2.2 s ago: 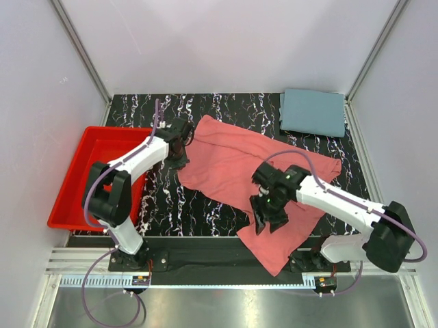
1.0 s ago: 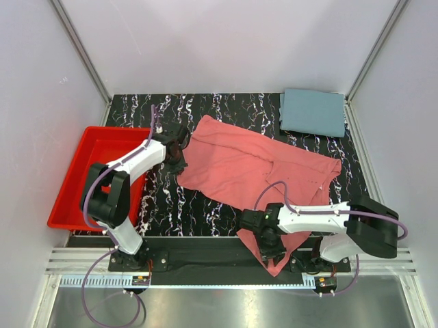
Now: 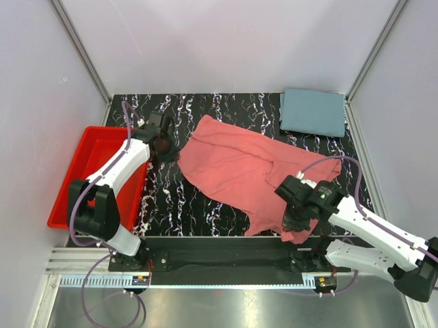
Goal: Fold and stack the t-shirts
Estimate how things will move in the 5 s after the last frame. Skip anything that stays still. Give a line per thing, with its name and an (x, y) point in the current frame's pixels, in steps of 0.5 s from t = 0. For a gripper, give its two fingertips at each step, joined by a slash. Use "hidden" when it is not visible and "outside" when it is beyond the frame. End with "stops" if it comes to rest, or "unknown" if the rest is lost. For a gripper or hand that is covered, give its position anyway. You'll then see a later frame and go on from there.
coral pink t-shirt: (261, 175) (259, 170) (263, 167) (264, 164) stops
robot's left gripper: (177, 158)/(177, 158) (184, 149)/(184, 149) (189, 140)/(189, 140) (186, 134)/(186, 134) (190, 129)/(190, 129) (191, 129)/(191, 129) (192, 127)/(192, 127) (192, 127)/(194, 123) (188, 129)/(195, 125) (195, 155)/(201, 153) (192, 165)/(198, 162)
robot's right gripper: (286, 229)/(286, 229) (308, 197)/(308, 197) (323, 176)/(323, 176) (326, 161)/(326, 161) (325, 154)/(325, 154) (326, 151)/(326, 151) (324, 148)/(324, 148) (324, 145)/(324, 145) (319, 136)/(330, 142) (297, 163)/(303, 169) (295, 163)/(301, 170)

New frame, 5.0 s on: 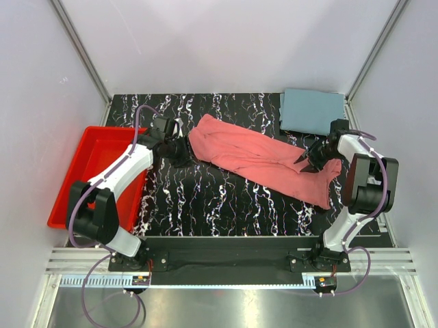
robot's left gripper: (192, 165)/(198, 163) (193, 165)/(199, 163) (193, 164)/(199, 162) (196, 163)/(202, 161) (199, 170)/(205, 168) (200, 169)/(206, 168) (200, 169)/(206, 167) (201, 168)/(206, 166) (201, 168)/(207, 166) (204, 164)/(209, 161) (208, 149)/(214, 147)
robot's right gripper: (295, 163)/(301, 170) (296, 168)/(301, 173) (298, 167)/(298, 167) (295, 131)/(304, 142) (324, 186)/(332, 197) (320, 190)/(327, 200) (321, 197)/(321, 197) (324, 204)/(324, 204) (319, 204)/(319, 204) (323, 210)/(327, 216) (333, 174)/(342, 186)

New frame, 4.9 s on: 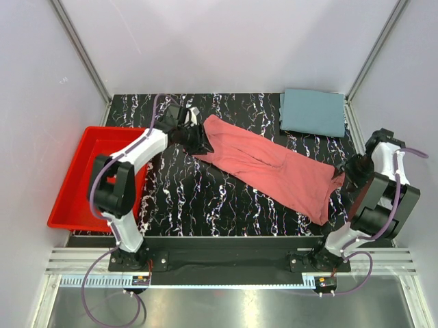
coral pink t-shirt: (270, 169) (270, 169) (259, 170) (239, 175) (214, 184) (210, 185) (211, 184) (213, 174) (213, 154) stops
robot's left gripper: (207, 153)/(213, 150) (200, 152)/(208, 150) (186, 162)/(194, 160) (178, 204)/(187, 202) (177, 236)/(188, 233) (202, 182)/(219, 184) (227, 163)/(239, 169) (228, 148)/(240, 149) (228, 122)/(238, 115) (197, 138)/(211, 136) (190, 185)/(205, 186)
robot's right gripper: (334, 180)/(342, 192) (324, 175)/(333, 186) (313, 165)/(324, 173) (294, 157)/(307, 161) (242, 137)/(255, 139) (250, 119)/(267, 123) (305, 136)/(325, 144) (303, 165)/(323, 172) (282, 175)/(300, 185) (271, 150)/(284, 160) (263, 127)/(272, 134)

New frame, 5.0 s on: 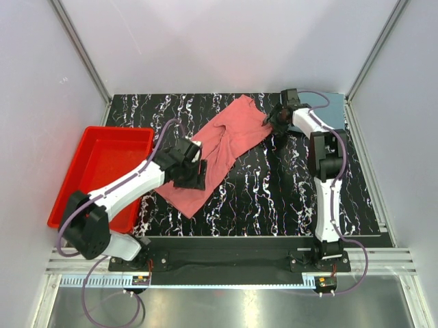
coral pink t-shirt: (214, 153) (217, 149) (218, 148) (219, 149) (226, 158) (229, 161) (229, 161) (229, 161) (229, 161) (229, 164) (229, 169)
robot's left gripper: (189, 186)/(204, 188) (182, 198)/(198, 200) (192, 200)/(205, 203) (204, 208)/(205, 209) (251, 214)/(260, 218) (190, 204)/(201, 205) (183, 208)/(196, 206) (187, 210)/(198, 209) (195, 211)/(196, 211) (193, 219)/(193, 219) (193, 224)/(193, 224)
robot's right gripper: (263, 127)/(271, 133) (255, 105)/(262, 111) (267, 108)/(282, 117) (281, 153)/(297, 163) (281, 188)/(299, 197) (263, 209)/(276, 215) (255, 214)/(267, 220) (252, 216)/(262, 221) (255, 221)/(255, 221) (260, 221)/(260, 221) (262, 224)/(262, 224)

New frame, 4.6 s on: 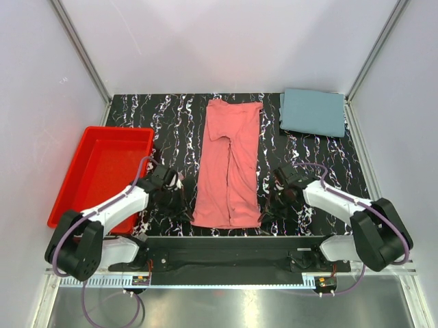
coral pink t-shirt: (229, 165) (229, 170) (231, 154) (230, 149) (231, 145) (231, 145) (231, 145) (230, 143) (230, 138) stops
robot's left gripper: (193, 219)/(193, 219) (192, 227)/(192, 227) (201, 178)/(201, 178) (202, 156)/(202, 155) (205, 146)/(205, 146) (200, 136)/(205, 132) (210, 154)/(214, 152) (217, 154)/(221, 152) (221, 143)/(225, 141) (224, 138)/(228, 136) (220, 138)/(223, 135)
robot's right gripper: (260, 221)/(260, 221) (264, 229)/(264, 229) (261, 181)/(261, 181) (257, 156)/(257, 156) (257, 148)/(257, 148) (257, 138)/(262, 141) (247, 149)/(253, 152) (239, 150)/(245, 153) (246, 131)/(249, 134) (245, 128)/(252, 132) (246, 168)/(246, 168)

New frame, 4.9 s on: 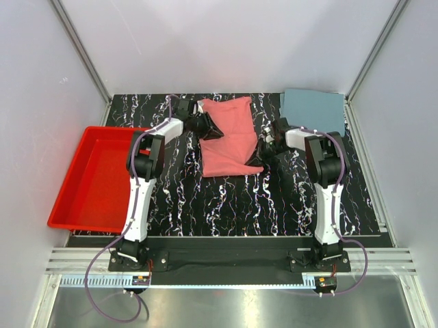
coral pink t-shirt: (229, 138) (232, 139) (231, 139) (230, 139) (231, 138) (231, 138) (231, 138) (231, 138) (232, 157) (231, 188) (232, 175)
robot's left gripper: (220, 137)/(223, 135) (216, 141)/(220, 138) (223, 169)/(227, 167) (211, 188)/(215, 186) (203, 182)/(214, 176) (207, 182)/(216, 172) (212, 180)/(218, 171) (217, 176)/(217, 176) (206, 199)/(206, 199) (191, 220)/(191, 220) (198, 177)/(198, 177)
robot's right gripper: (245, 167)/(245, 167) (251, 159)/(251, 159) (246, 137)/(249, 139) (251, 138)/(253, 140) (260, 144)/(274, 152) (267, 159)/(279, 167) (266, 160)/(275, 168) (265, 165)/(267, 167) (258, 191)/(258, 191) (260, 224)/(260, 224) (265, 189)/(265, 189)

